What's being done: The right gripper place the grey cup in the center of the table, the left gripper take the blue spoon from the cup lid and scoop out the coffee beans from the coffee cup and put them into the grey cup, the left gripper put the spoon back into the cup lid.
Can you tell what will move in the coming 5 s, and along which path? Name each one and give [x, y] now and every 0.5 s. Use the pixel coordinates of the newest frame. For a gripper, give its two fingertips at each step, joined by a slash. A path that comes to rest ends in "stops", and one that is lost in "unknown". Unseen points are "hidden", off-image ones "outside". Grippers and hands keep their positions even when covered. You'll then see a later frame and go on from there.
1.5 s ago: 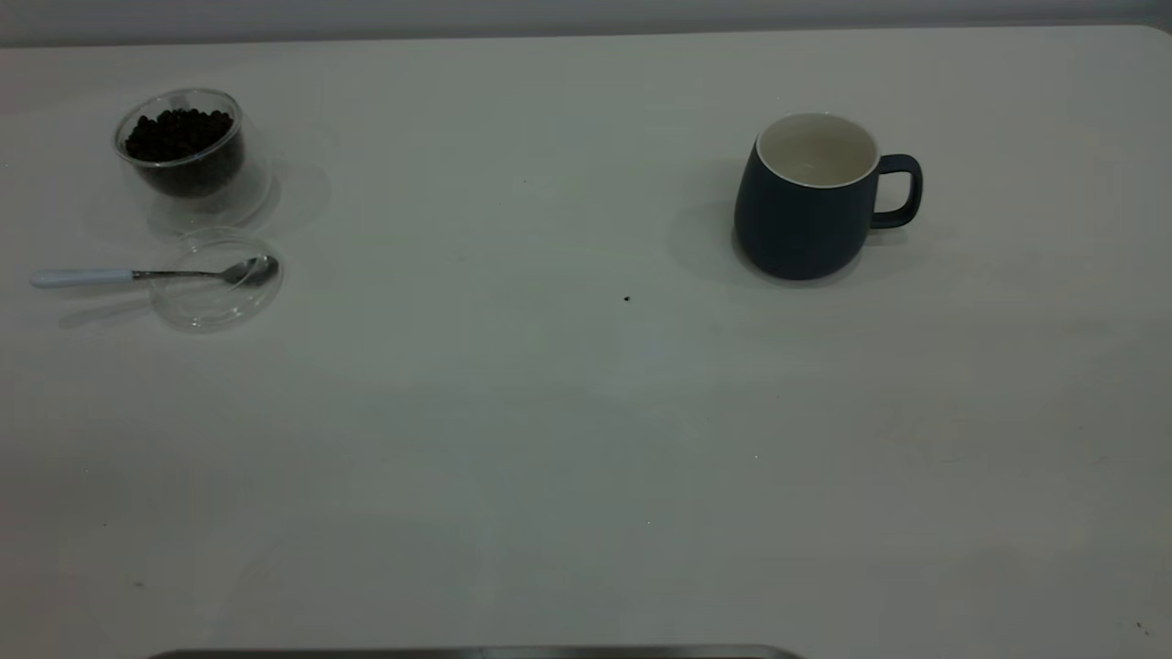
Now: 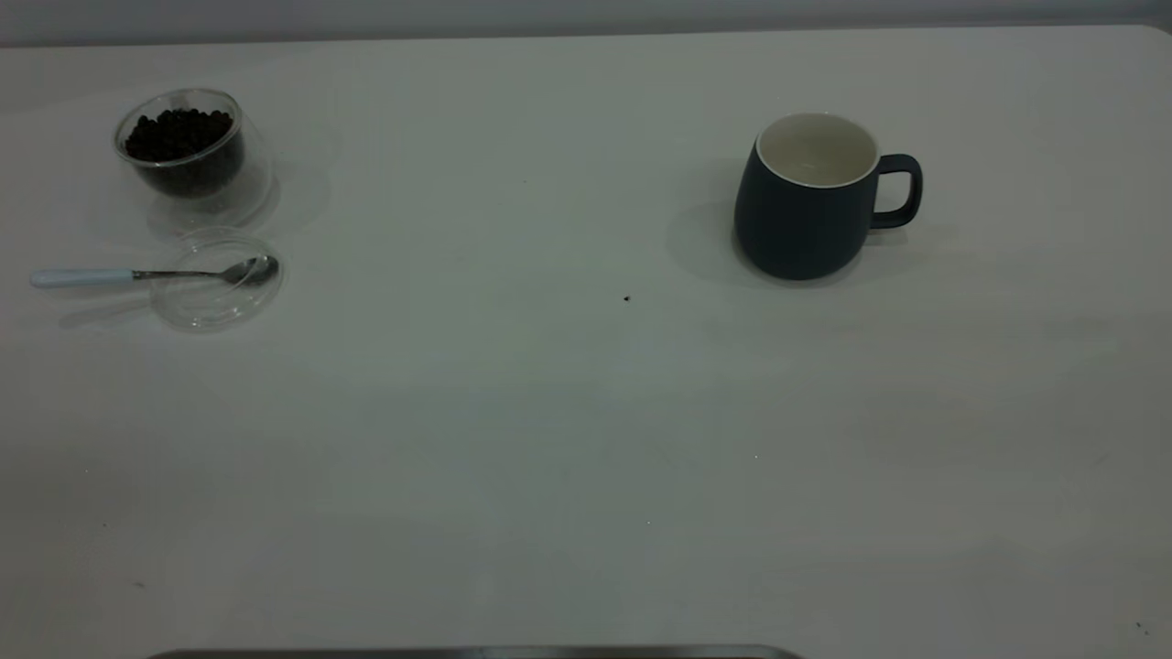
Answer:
dark grey mug: [817, 196] [817, 196] [817, 196] [817, 196] [807, 200] [776, 212] [698, 211] [606, 214] [575, 216] stops
robot's right gripper: outside outside [1138, 11]/outside [898, 41]/[948, 51] [847, 122]/[893, 126] [777, 186]/[822, 181] [675, 166]/[723, 160] [563, 172]/[612, 164] [541, 166]/[592, 164] [539, 167]/[586, 152] outside

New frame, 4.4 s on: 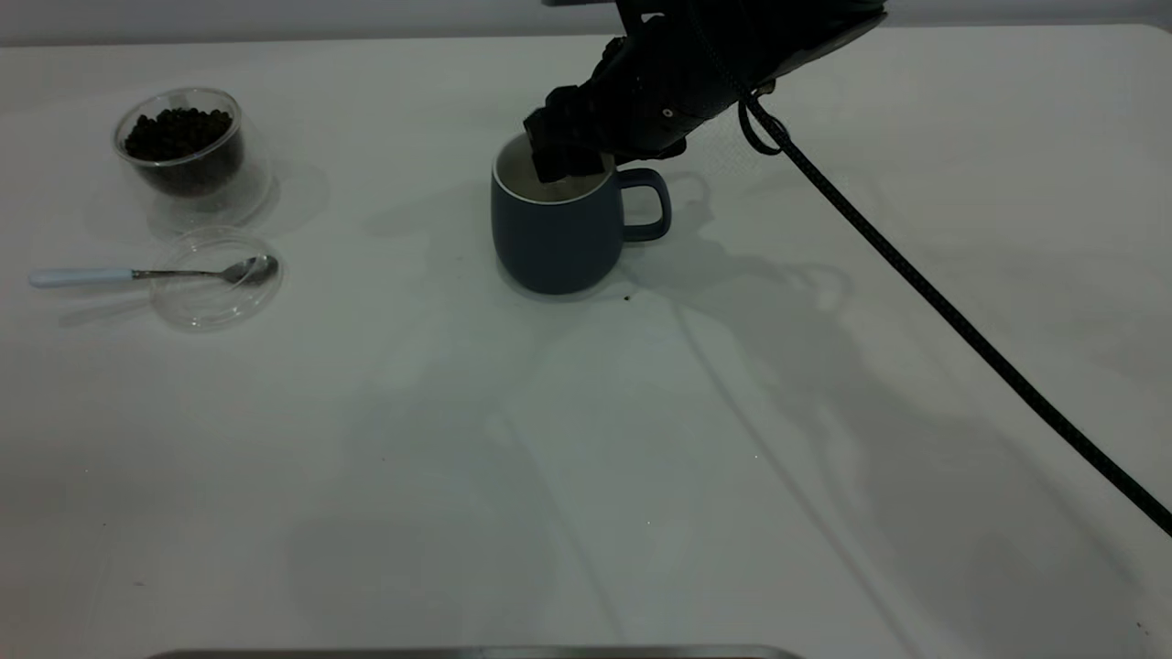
robot's right gripper: [539, 170]/[588, 161] [529, 40]/[572, 12] outside outside outside outside outside outside outside stops

